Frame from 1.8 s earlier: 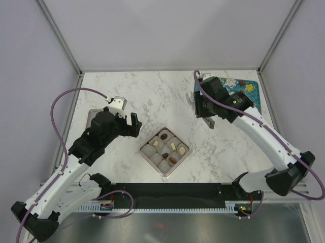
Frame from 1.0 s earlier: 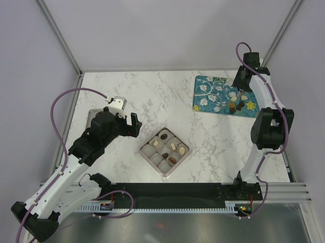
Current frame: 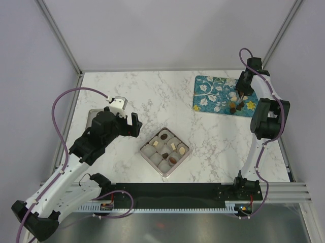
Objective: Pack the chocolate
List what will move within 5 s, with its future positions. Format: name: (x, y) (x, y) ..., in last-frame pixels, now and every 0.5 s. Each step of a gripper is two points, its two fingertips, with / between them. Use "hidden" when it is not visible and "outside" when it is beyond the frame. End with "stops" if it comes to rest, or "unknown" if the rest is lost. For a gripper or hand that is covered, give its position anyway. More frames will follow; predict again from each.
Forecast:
metal tongs: (243, 89) (244, 88) (221, 91) (192, 132) (174, 154) (167, 156) (167, 152) (193, 123) (230, 109) (234, 111) (234, 114)
brown oval chocolate: hidden hidden (212, 79) (177, 121) (156, 144) (149, 148) (147, 150) stops
robot's right gripper: (238, 92)/(245, 95) (239, 91)/(244, 93) (220, 91)/(226, 92) (189, 135)/(195, 134) (170, 160)/(175, 157) (165, 159)/(170, 155) (161, 156)/(169, 151) (188, 125)/(196, 123) (227, 117)/(235, 118) (228, 117)/(236, 119) (228, 118)/(237, 121)

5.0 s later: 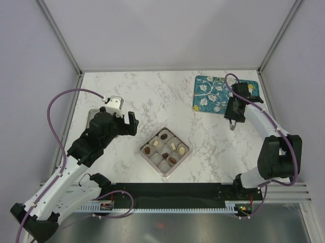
metal tongs: (234, 114) (234, 113) (204, 122) (179, 155) (175, 163) (178, 156) (193, 122) (232, 100) (236, 103) (237, 106) (236, 108)
dark round chocolate: hidden hidden (192, 109) (159, 146) (156, 155) (158, 158) stops
robot's right gripper: (228, 118)/(237, 121) (227, 118)/(233, 120) (201, 124)/(206, 124) (176, 159)/(181, 156) (173, 166)/(177, 163) (172, 165)/(178, 161) (190, 123)/(197, 121) (227, 106)/(235, 108) (228, 109)/(236, 111) (230, 110)/(239, 112) (232, 112)/(240, 114)

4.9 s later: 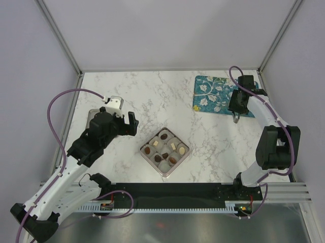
metal tongs: (237, 107) (235, 111) (227, 109) (198, 126) (185, 160) (184, 168) (184, 170) (181, 158) (187, 112) (183, 89) (178, 90)
caramel round chocolate: hidden hidden hidden (180, 115) (163, 151) (163, 160) (165, 168) stops
robot's right gripper: (232, 111)/(240, 114) (230, 114)/(237, 116) (223, 113)/(228, 114) (195, 127)/(199, 127) (182, 165)/(186, 163) (183, 173)/(187, 170) (181, 174)/(187, 169) (177, 163)/(183, 159) (187, 110)/(193, 109) (179, 91)/(185, 90) (175, 91)/(182, 91)

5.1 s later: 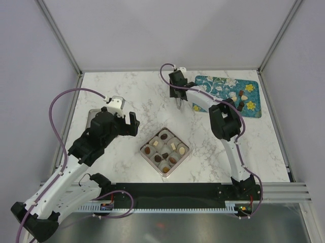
pink tin lid with rabbit: (103, 124) (103, 124) (103, 124) (103, 124) (103, 124) (104, 124) (109, 122) (130, 109) (141, 118) (141, 118) (139, 120)
robot's left gripper: (121, 118)/(139, 121) (121, 118)/(139, 122) (124, 117)/(141, 120) (109, 115)/(124, 112) (114, 123)/(123, 122) (121, 124)/(121, 124) (123, 117)/(123, 117) (142, 111)/(142, 111) (149, 121)/(149, 121) (151, 122)/(151, 122) (149, 120)/(149, 120)
robot's right gripper: (174, 94)/(182, 94) (170, 96)/(185, 96) (178, 85)/(195, 86) (185, 117)/(200, 116) (186, 116)/(201, 114) (187, 117)/(201, 115) (185, 122)/(197, 120) (170, 111)/(180, 100) (161, 114)/(163, 98) (153, 117)/(150, 105) (150, 111)/(150, 110)

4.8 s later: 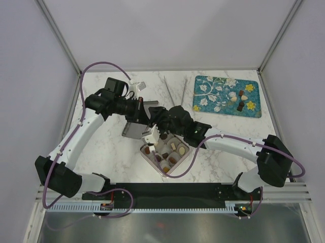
pink tin lid with rabbit: (140, 120) (138, 121) (150, 110) (162, 111) (170, 123) (168, 130) (165, 129) (167, 130) (168, 132) (169, 135) (169, 138)
robot's left gripper: (151, 123)/(151, 123) (142, 94)/(150, 94) (114, 76)/(130, 71) (121, 105)/(134, 102) (134, 124)/(142, 123) (134, 128)/(142, 126) (138, 131)/(145, 129) (146, 129)/(148, 128) (150, 131)/(150, 130) (152, 132)/(152, 132) (152, 131)/(153, 130)
robot's right gripper: (151, 113)/(149, 109) (152, 118)/(151, 116) (164, 114)/(165, 112) (177, 126)/(178, 125) (175, 134)/(176, 134) (175, 141)/(176, 141) (170, 137)/(170, 137) (169, 137)/(169, 137) (173, 134)/(179, 134) (179, 122)/(183, 124) (184, 128)/(184, 129)

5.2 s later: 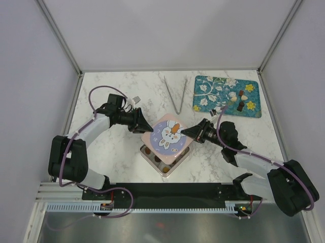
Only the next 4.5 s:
pink tin lid with rabbit: (168, 139) (164, 144) (164, 146) (164, 148) stops
robot's left gripper: (150, 132)/(152, 130) (141, 130)/(145, 129) (137, 134)/(141, 132) (137, 134)/(142, 132) (142, 140)/(144, 139) (146, 142)/(148, 141) (151, 146)/(153, 146) (153, 146)/(155, 146) (156, 148)/(158, 147) (155, 138)/(160, 137)
robot's right gripper: (181, 132)/(182, 133) (176, 135)/(176, 136) (175, 137)/(175, 138) (176, 139)/(176, 140) (176, 141)/(177, 142) (177, 141)/(178, 142) (183, 138)/(188, 142) (189, 139)/(198, 144) (185, 147)/(191, 151) (188, 144)/(191, 147)

